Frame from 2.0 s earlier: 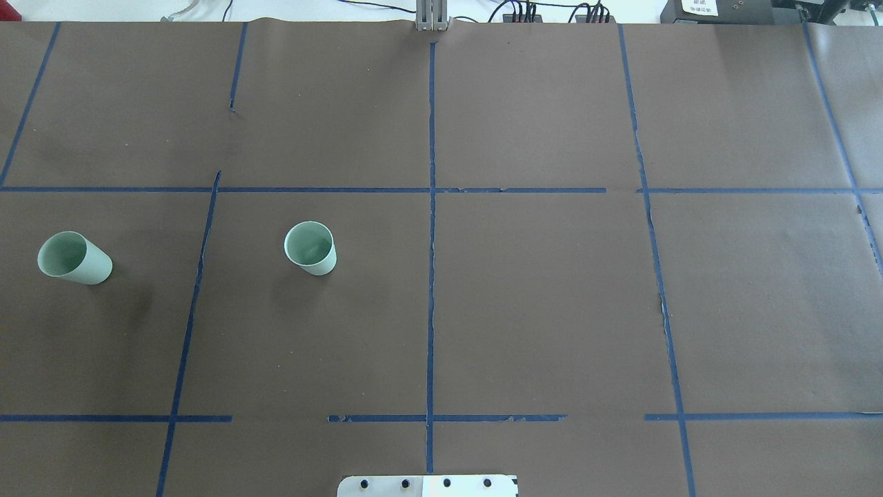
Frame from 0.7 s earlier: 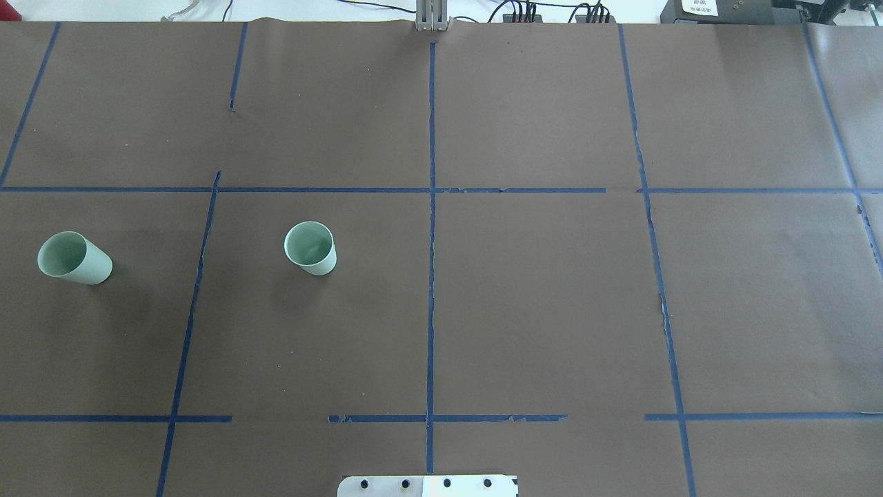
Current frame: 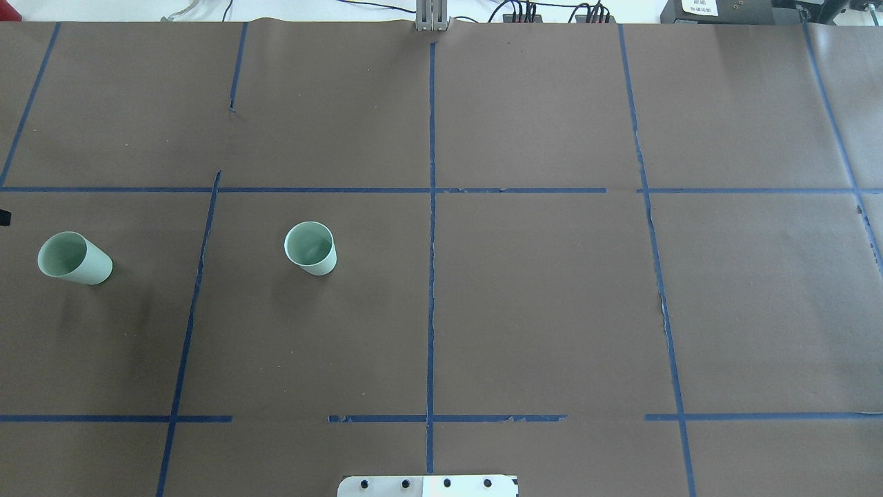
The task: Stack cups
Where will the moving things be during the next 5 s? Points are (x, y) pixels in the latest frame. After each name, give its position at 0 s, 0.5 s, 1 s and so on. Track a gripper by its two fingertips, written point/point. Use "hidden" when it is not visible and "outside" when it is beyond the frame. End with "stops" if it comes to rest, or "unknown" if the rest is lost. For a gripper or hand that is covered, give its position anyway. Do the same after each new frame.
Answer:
pale green cup: (76, 258) (76, 258) (76, 258) (76, 258) (77, 242) (65, 207) (135, 174) (246, 208) (273, 212) (290, 220) (297, 223)
black two-finger gripper: (10, 220)/(0, 231) (56, 243)/(4, 251) (75, 255)/(21, 262) (78, 262)/(38, 266) (64, 248)/(52, 255) (50, 215)/(39, 223) (117, 184)/(106, 192) (231, 216)/(221, 226) (258, 221)/(249, 229) (275, 227)/(266, 235) (281, 229)/(273, 237)

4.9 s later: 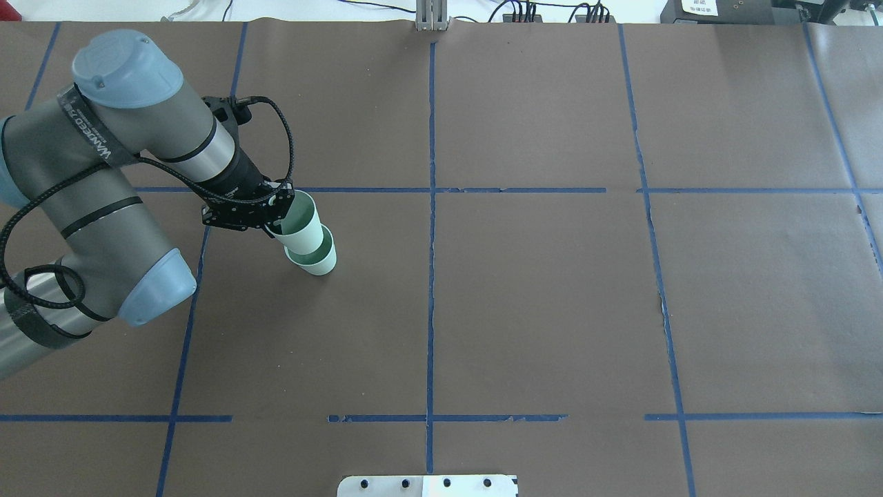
pale green cup: (297, 222) (300, 227) (309, 243) stops
black two-finger gripper: (280, 229)/(272, 237) (286, 228)/(271, 237) (291, 215)/(244, 229) (216, 165)/(158, 176) (157, 126)/(91, 135) outside outside outside outside outside outside

